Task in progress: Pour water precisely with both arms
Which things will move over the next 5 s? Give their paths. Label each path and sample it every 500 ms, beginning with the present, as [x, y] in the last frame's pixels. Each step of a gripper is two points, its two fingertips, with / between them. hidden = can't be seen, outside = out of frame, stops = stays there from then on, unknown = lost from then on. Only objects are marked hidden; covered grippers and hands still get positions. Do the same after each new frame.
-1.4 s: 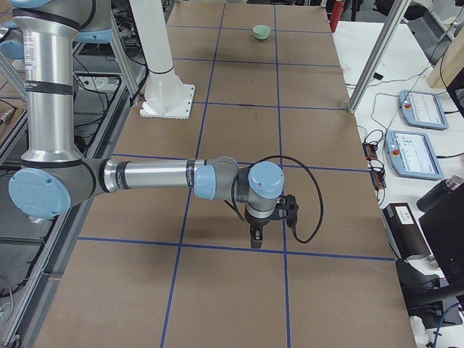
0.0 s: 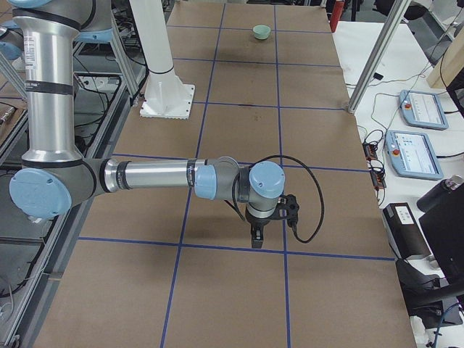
pale green bowl: [262, 32] [262, 32] [262, 32] [262, 32] [261, 33] [269, 30] [276, 40] [283, 55] [283, 69] [278, 85] [274, 100]
robot's left gripper: outside/[265, 2] [269, 10]/[269, 16] [265, 22]/[264, 27] [260, 26]/[260, 31] [258, 30]/[259, 32] [264, 29]/[265, 29] [281, 23]/[281, 24] [282, 46]/[282, 46] [274, 76]/[275, 77] [269, 92]/[269, 93] [267, 96]/[268, 96]

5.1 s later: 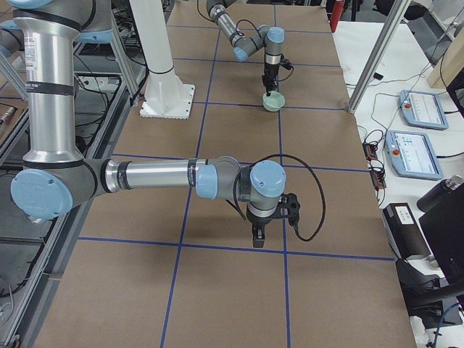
robot's left gripper: [267, 96]/[268, 97] [267, 89]/[273, 95] [275, 65]/[285, 69] [275, 55]/[284, 58] [273, 53]/[281, 57] [263, 48]/[269, 53] stops
robot's right gripper: [255, 215]/[256, 241] [259, 208]/[262, 234] [273, 186]/[278, 211] [264, 167]/[261, 187] [245, 154]/[238, 170] [235, 157]/[227, 172] [231, 160]/[224, 176] [230, 168]/[224, 183] [232, 172]/[226, 188] [232, 174]/[227, 189] [233, 177]/[228, 192]

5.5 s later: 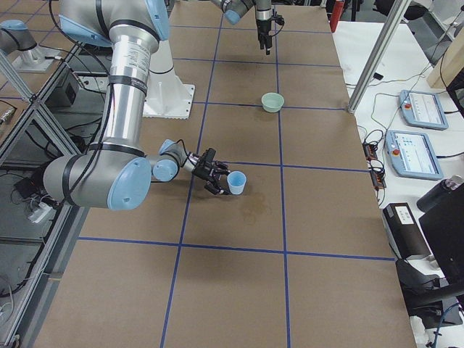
light blue cup: [236, 183] [238, 185] [238, 185] [241, 182] [245, 179] [250, 175] [263, 154] [262, 132] [261, 111] [259, 94] [257, 93]
robot's left gripper: [262, 51]/[267, 56] [261, 51]/[267, 56] [261, 52]/[266, 57] [261, 52]/[266, 57] [261, 52]/[266, 57] [261, 52]/[266, 57] [261, 52]/[266, 57] [261, 51]/[266, 56] [261, 51]/[266, 56] [259, 44]/[261, 50] [258, 42]/[259, 48]
robot's right gripper: [234, 178]/[229, 193] [238, 180]/[232, 195] [240, 178]/[235, 193] [244, 179]/[239, 193] [247, 179]/[242, 192] [256, 172]/[253, 182] [268, 151]/[267, 161] [273, 108]/[278, 117] [268, 87]/[275, 94] [257, 91]/[266, 97] [255, 90]/[264, 95]

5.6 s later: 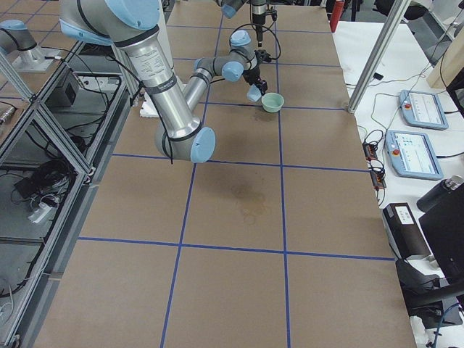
light blue cup: [255, 92] [259, 95] [262, 97] [264, 98] [265, 95] [267, 92] [270, 89] [277, 95] [284, 104] [286, 142] [281, 167]
robot's right gripper: [254, 90]/[263, 95] [259, 93]/[267, 98] [262, 97]/[271, 102] [262, 99]/[271, 103] [261, 97]/[272, 100] [263, 97]/[273, 99] [266, 92]/[277, 95] [272, 81]/[282, 86] [285, 97]/[289, 107] [296, 140]/[291, 151] [281, 178]/[275, 189]

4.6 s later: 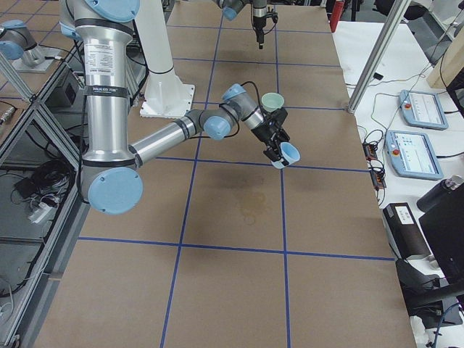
light blue cup: [286, 155] [278, 172] [271, 189] [264, 207] stops
robot's left gripper: [258, 43]/[260, 50] [258, 44]/[260, 50] [258, 44]/[260, 50] [258, 44]/[260, 50] [258, 44]/[260, 50] [258, 44]/[260, 50] [258, 44]/[260, 50] [257, 44]/[260, 50] [259, 44]/[261, 51] [265, 52]/[270, 57] [271, 70]/[276, 75]
robot's right gripper: [293, 153]/[288, 164] [277, 184]/[271, 196] [271, 197]/[266, 209] [271, 203]/[266, 216] [271, 203]/[266, 216] [271, 199]/[264, 217] [271, 197]/[265, 215] [271, 194]/[264, 212] [271, 180]/[266, 197] [281, 179]/[278, 196] [294, 180]/[294, 198]

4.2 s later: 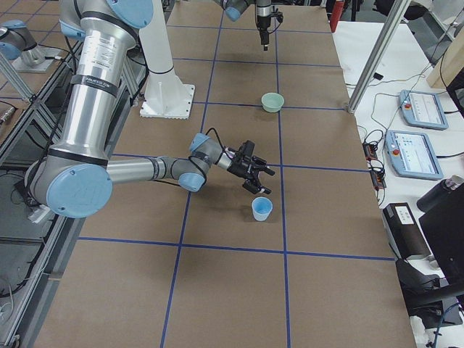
pale green bowl: [273, 102] [273, 102] [273, 102] [273, 102] [273, 102] [273, 102] [272, 97] [269, 79] [266, 60] [263, 44] [261, 38]
robot's left gripper: [262, 46]/[265, 52] [268, 60]/[273, 65] [271, 78]/[276, 85] [266, 87]/[270, 93] [264, 90]/[267, 97] [266, 95]/[268, 100] [269, 98]/[269, 98] [270, 92]/[270, 92] [267, 65]/[267, 65] [260, 38]/[260, 38] [258, 32]/[258, 32]
robot's right gripper: [274, 176]/[271, 193] [288, 180]/[286, 198] [299, 179]/[300, 198] [303, 178]/[306, 199] [300, 179]/[304, 202] [300, 180]/[304, 204] [299, 182]/[302, 206] [299, 184]/[302, 209] [295, 188]/[299, 213] [285, 195]/[290, 220] [283, 196]/[288, 221]

